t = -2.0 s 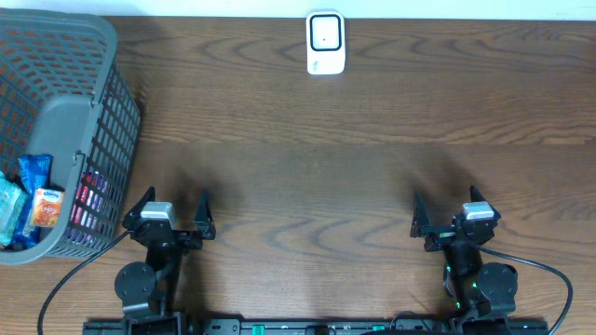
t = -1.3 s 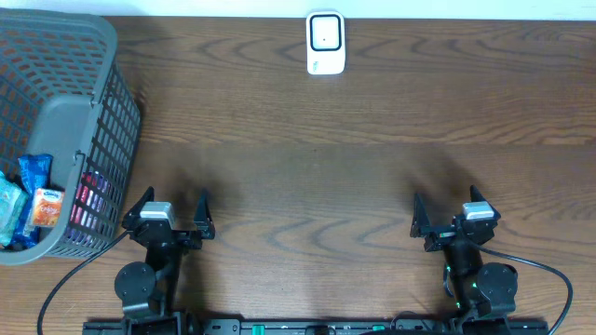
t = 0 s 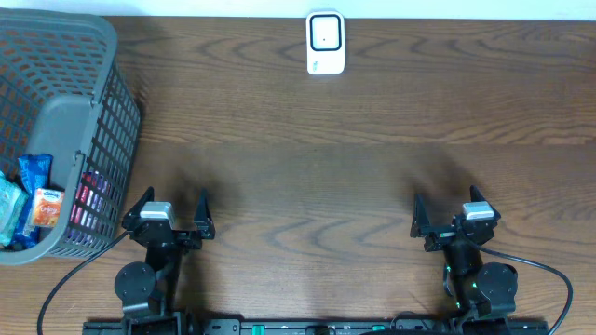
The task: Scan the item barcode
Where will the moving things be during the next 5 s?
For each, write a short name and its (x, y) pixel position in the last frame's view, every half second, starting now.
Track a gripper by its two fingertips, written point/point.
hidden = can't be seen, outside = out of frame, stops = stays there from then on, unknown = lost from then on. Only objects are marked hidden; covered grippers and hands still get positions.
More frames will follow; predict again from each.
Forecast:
purple packet: (87, 201) (87, 201) (87, 201) (87, 201) (87, 201) (87, 201) (87, 201) (87, 201) (86, 202) (80, 194) (49, 141)
robot's left gripper: (155, 189)/(204, 191) (174, 189)/(218, 195) (178, 178)/(218, 212) (99, 79)/(158, 78) outside/(10, 18) outside/(11, 121) (30, 204)/(75, 174) (45, 207)/(85, 177) (58, 201)/(94, 166) (91, 208)/(97, 202) (63, 174)/(66, 170)

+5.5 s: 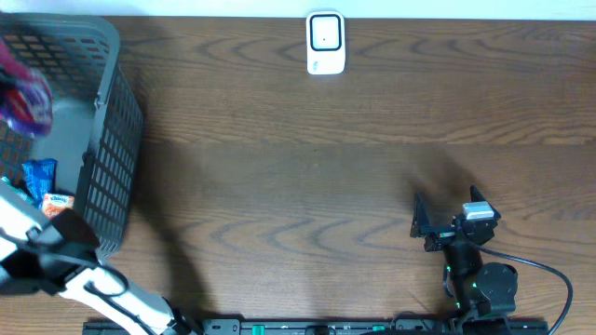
purple packet: (21, 91) (120, 52) (236, 43) (302, 105) (331, 136) (331, 136) (332, 136) (333, 136) (336, 133) (331, 133) (331, 133)
robot's left gripper: (11, 82)/(14, 76) (49, 14)/(56, 10) (246, 41)/(253, 41) (308, 101)/(322, 104) (296, 98)/(327, 101) (274, 125)/(306, 124) (295, 145)/(323, 139) (305, 150)/(326, 144) (319, 138)/(321, 138) (281, 92)/(322, 101) (218, 70)/(267, 70)

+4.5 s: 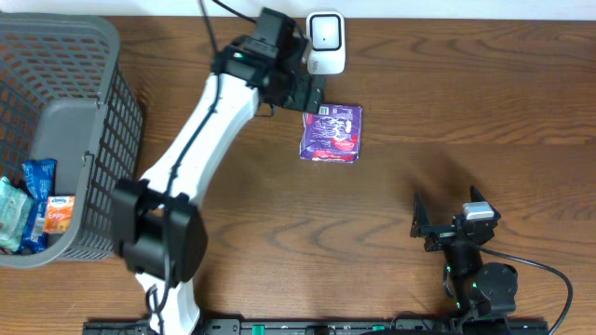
small orange tissue pack: (59, 214) (59, 214) hidden (59, 214) (59, 214) (59, 214) hidden hidden hidden hidden (61, 188)
robot's left gripper: (280, 89)/(321, 98) (212, 72)/(262, 71) (131, 99)/(182, 77) (77, 89)/(114, 49) outside/(27, 73) (19, 176)/(55, 137) (38, 197)/(71, 169) (50, 206)/(74, 178) (59, 206)/(75, 186) (56, 213)/(68, 197) (68, 207)/(69, 205)

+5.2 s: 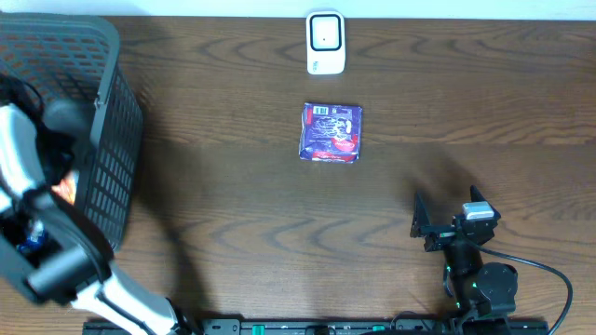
small orange tissue pack: (61, 188) (45, 78) (138, 96) (231, 114) (274, 128) (283, 140) stops
robot's left gripper: (63, 176)/(64, 174) (43, 57)/(44, 55) (235, 45)/(238, 44) (270, 96)/(272, 96) (275, 125)/(297, 129) (234, 60)/(266, 62) (4, 93)/(43, 73) (3, 177)/(36, 157) (22, 189)/(52, 169) (35, 194)/(63, 176) (40, 196)/(66, 177)

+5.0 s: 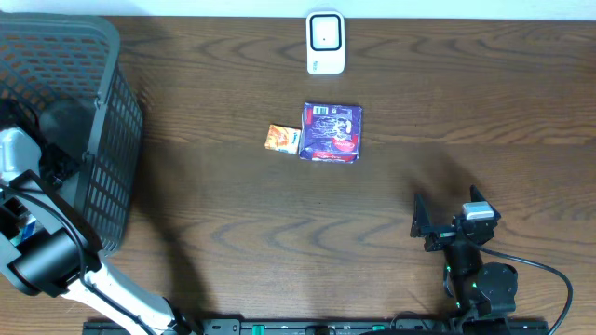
long blue snack packet: (36, 205) (44, 206) (48, 150) (53, 77) (61, 28) (194, 58) (230, 99) (253, 125) stops
mint green packet: (11, 214) hidden hidden (32, 203) hidden (32, 203) (32, 203) (32, 203) (32, 203) hidden (32, 203)
robot's left gripper: (40, 196)/(66, 177) (54, 190)/(57, 189) (71, 131)/(73, 129) (16, 68)/(18, 65) (87, 25)/(89, 23) (205, 61)/(208, 59) (242, 99)/(244, 98) (251, 109)/(263, 102) (193, 41)/(213, 31) outside/(19, 107) outside/(31, 175)

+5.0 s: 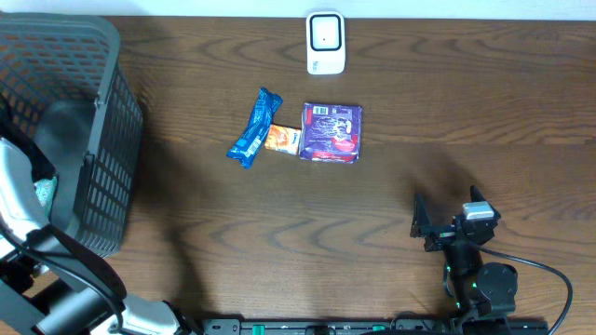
mint green packet: (32, 203) (32, 203) (32, 203) (35, 201) (49, 91) (193, 47) (338, 78) (388, 112) (388, 123) stops
robot's left gripper: outside/(31, 175) (25, 198)/(57, 183) (30, 196)/(57, 184) (44, 183)/(48, 181) outside/(1, 52) (208, 24)/(211, 22) (371, 56)/(374, 56) (379, 101)/(394, 98) (360, 94)/(379, 89) (241, 110)/(286, 102) (152, 147)/(199, 127)

